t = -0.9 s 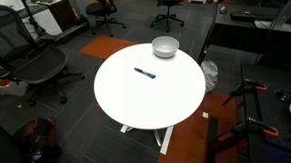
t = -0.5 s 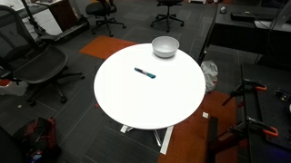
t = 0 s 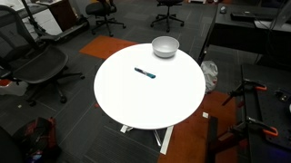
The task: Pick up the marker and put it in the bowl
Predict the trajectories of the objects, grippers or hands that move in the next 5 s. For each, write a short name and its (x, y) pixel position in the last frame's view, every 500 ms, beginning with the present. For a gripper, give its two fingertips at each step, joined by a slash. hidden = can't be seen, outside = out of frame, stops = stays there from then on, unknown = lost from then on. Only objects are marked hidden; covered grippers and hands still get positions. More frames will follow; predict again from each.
gripper: outside outside (176, 3)/(164, 8) (164, 23)/(151, 30) (157, 34)/(145, 41) (152, 48)/(141, 55) (151, 57)/(140, 64) (149, 61)/(138, 69) (147, 65)/(137, 72) (145, 69)/(139, 74) (143, 70)/(141, 71)

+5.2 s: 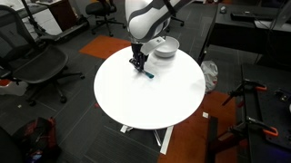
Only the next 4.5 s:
teal-capped marker: (144, 72) (140, 53) (146, 38) (155, 29) (162, 31) (165, 39) (166, 46) (164, 48) stops
gripper: (142, 69)/(140, 71) (137, 52)/(134, 53) (144, 30)/(141, 30) (156, 25)/(153, 26) (162, 28)/(159, 27) (166, 37)/(163, 37) (168, 42)/(164, 42) (169, 38)/(158, 37) (170, 22)/(155, 20) (178, 5)/(160, 3)

